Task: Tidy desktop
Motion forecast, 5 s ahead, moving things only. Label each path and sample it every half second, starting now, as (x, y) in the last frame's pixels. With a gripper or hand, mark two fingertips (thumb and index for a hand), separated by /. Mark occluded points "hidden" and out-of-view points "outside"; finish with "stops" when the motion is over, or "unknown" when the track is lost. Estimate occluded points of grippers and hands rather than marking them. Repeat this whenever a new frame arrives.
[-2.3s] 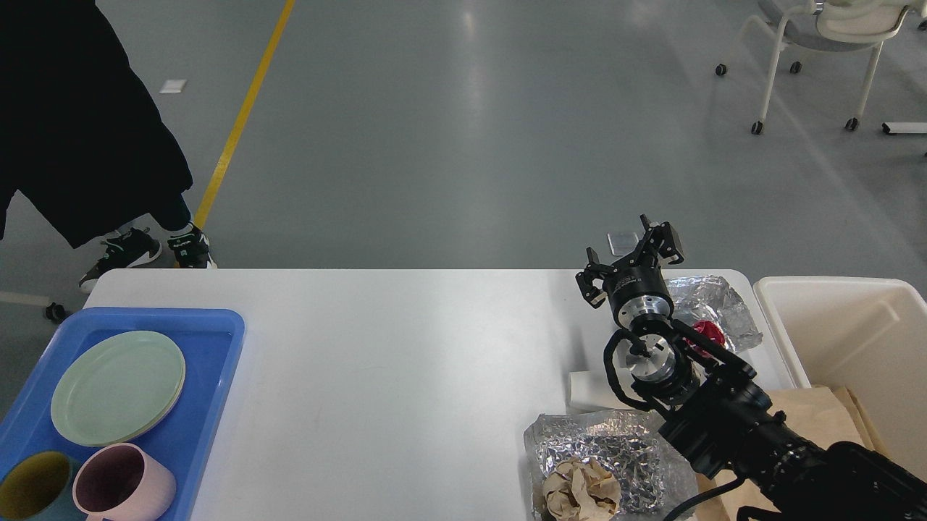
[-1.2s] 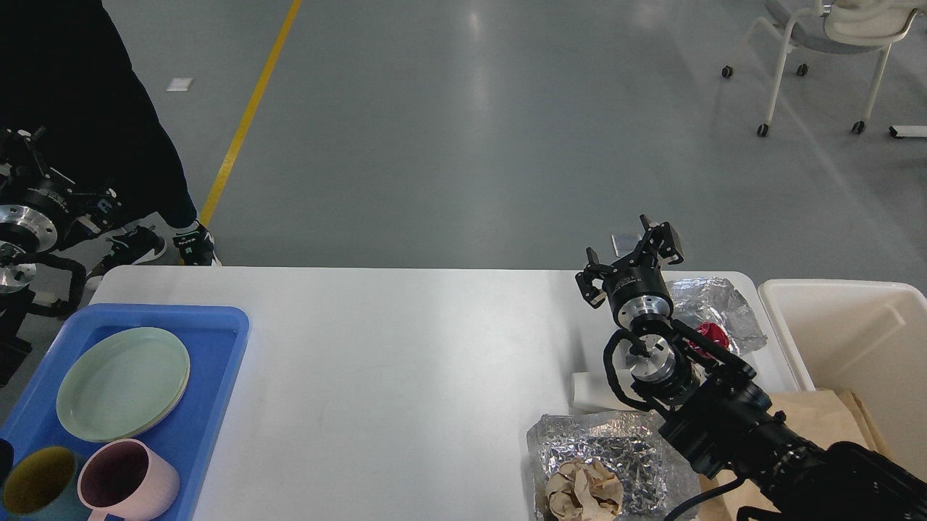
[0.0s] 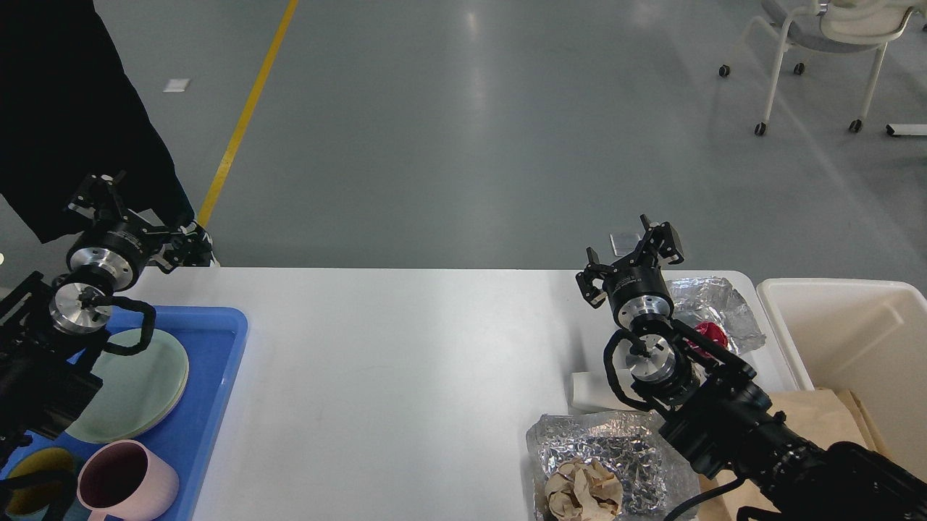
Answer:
robot's left gripper: (136, 178)/(188, 217) (195, 202)/(243, 240) (165, 199)/(222, 229) (158, 196)/(216, 224) stops
robot's right gripper: (640, 211)/(591, 242) (640, 211)/(591, 242) (640, 211)/(591, 242) (640, 211)/(591, 242) (640, 211)/(591, 242) (640, 211)/(591, 242) (641, 211)/(592, 242) (651, 186)/(600, 217) (753, 144)/(689, 172) (797, 169)/(730, 193) (808, 198)/(743, 223)

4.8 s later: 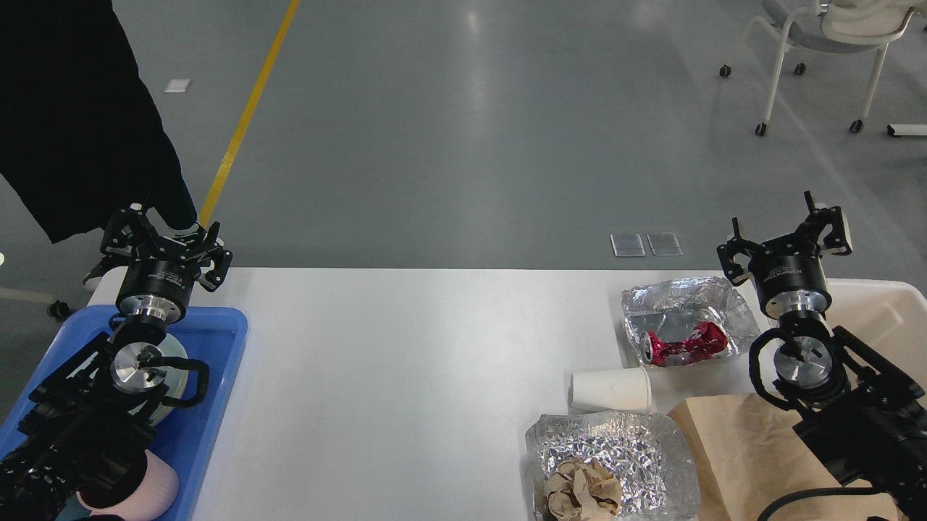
brown paper bag: (782, 463) (782, 463) (782, 463) (782, 463) (782, 463) (782, 463) (782, 463) (782, 463) (784, 464) (789, 465) (808, 434)
robot's right gripper: (804, 184)/(739, 209) (789, 205)/(731, 235) (720, 183)/(715, 232) (673, 204)/(714, 229) (622, 218)/(663, 250) (654, 277)/(714, 278) (652, 292)/(719, 291) (679, 398)/(742, 393) (684, 425)/(745, 419) (726, 411)/(726, 411) (760, 377)/(760, 377)

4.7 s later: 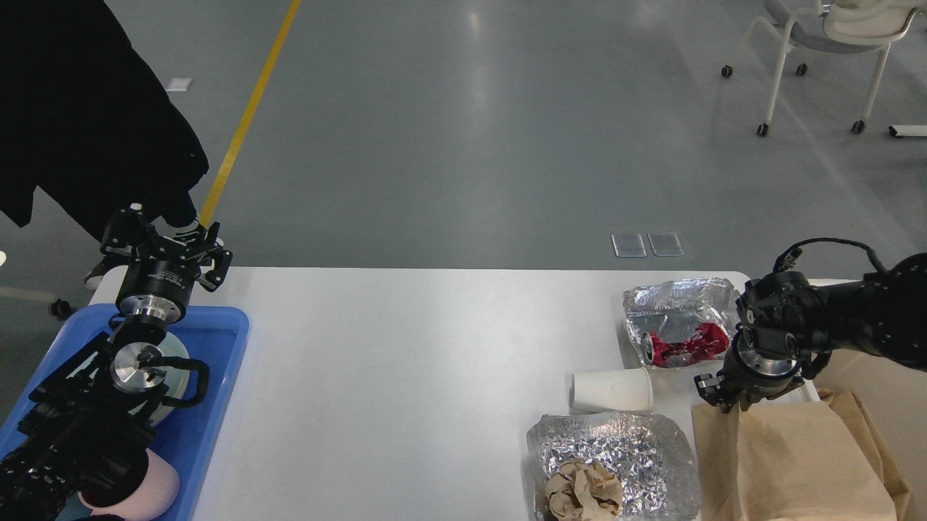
brown paper bag: (791, 465) (823, 410) (821, 320) (818, 277) (868, 312) (845, 355) (823, 379) stops
robot's right gripper: (728, 410)/(728, 410) (795, 337)/(795, 337) (817, 254)/(817, 254) (834, 188)/(834, 188) (896, 239)/(896, 239) (868, 263)/outside (770, 172)/(839, 181) (610, 176)/(684, 183) (619, 224)/(687, 237) (716, 300)/(770, 325) (737, 332)/(777, 363)

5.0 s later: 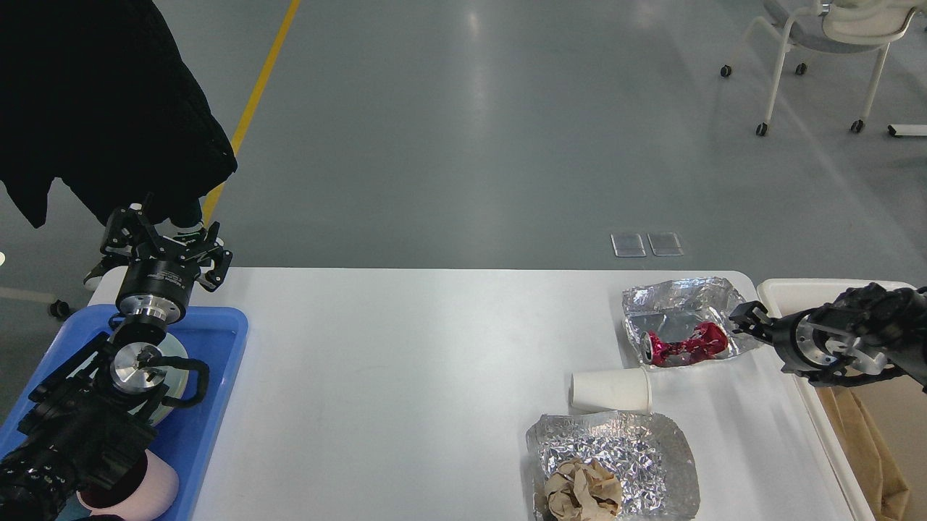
foil tray: (691, 320) (691, 320) (691, 321) (671, 326) (674, 271) (702, 159) (799, 173) (901, 294) (926, 397) (876, 457) (871, 463)
crushed red can: (687, 344) (684, 346) (685, 347) (671, 352) (677, 295) (717, 184) (797, 196) (901, 324) (907, 400) hidden hidden
white paper cup: (611, 391) (611, 391) (611, 391) (617, 424) (618, 405) stops
crinkled foil sheet: (613, 470) (613, 470) (613, 470) (611, 491) stops
robot's right gripper: (737, 333)/(776, 363) (726, 356)/(748, 374) (712, 363)/(713, 364) (704, 363)/(704, 363) (717, 301)/(717, 301) (762, 158)/(762, 158) (842, 194)/(842, 194) outside outside (789, 234)/(833, 278) (633, 186)/(693, 215)

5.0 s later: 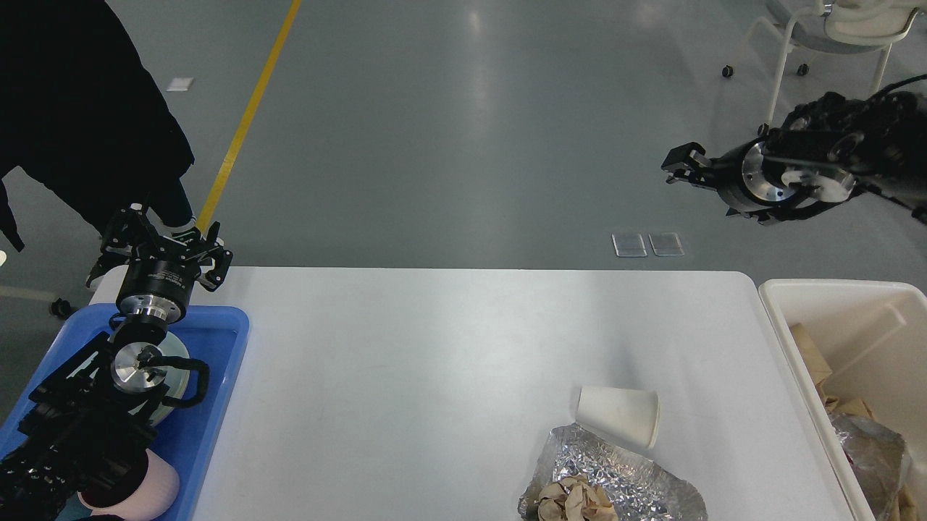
white paper cup: (618, 411) (618, 411) (618, 411) (618, 411) (618, 411) (620, 415) (625, 423) (630, 420) (672, 243) (744, 149) (893, 280)
crinkled foil sheet: (611, 491) (611, 491) (611, 491) (611, 491) (611, 491) (611, 491) (611, 497) (610, 512) stops
bystander's hand: outside (65, 7)/(58, 15) (48, 3)/(39, 11) (30, 7)/(25, 17) (19, 6)/(14, 16) (10, 4)/(6, 13) (4, 3)/(1, 11) (4, 4)/(1, 13) outside outside outside
robot's right gripper: (635, 184)/(695, 213) (610, 241)/(685, 263) (630, 355)/(687, 386) (626, 373)/(675, 410) (623, 375)/(669, 413) (630, 391)/(652, 410) (639, 402)/(639, 402) (632, 382)/(632, 382) (670, 204)/(670, 204) (748, 86)/(748, 86) outside

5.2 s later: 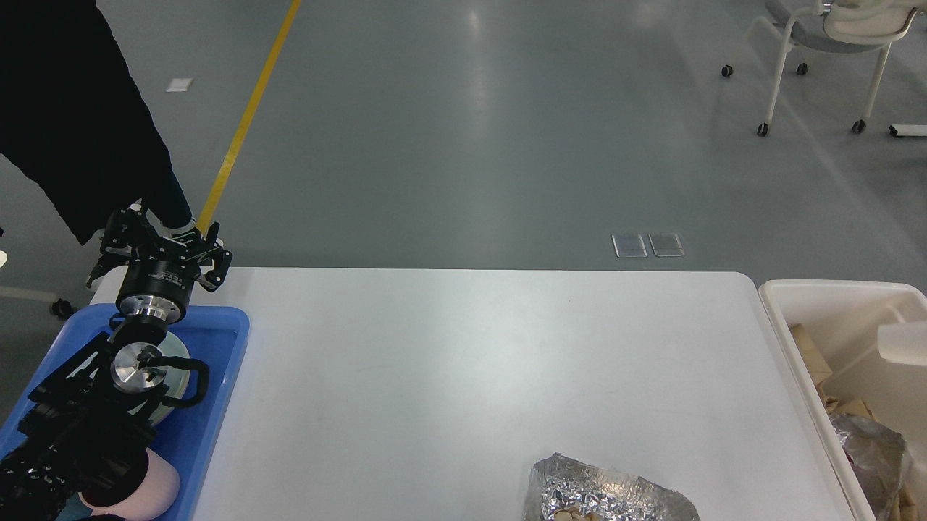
crinkled foil sheet: (610, 512) (610, 512) (610, 512) (610, 512) (610, 512) (610, 512) (610, 512) (613, 511) (623, 505) (623, 443) (615, 345)
crumpled brown napkin: (577, 520) (577, 520) (577, 520) (577, 520) (577, 520) (577, 520) (577, 520) (582, 520) (593, 520) (598, 446) (598, 321)
robot's right gripper: outside (920, 302)/outside (719, 172)/(767, 215) (645, 209)/(716, 237) (708, 434)/(780, 460) (687, 519)/outside outside (664, 512)/outside (686, 510)/(686, 510) (686, 478)/(686, 478) (684, 395)/(684, 395)

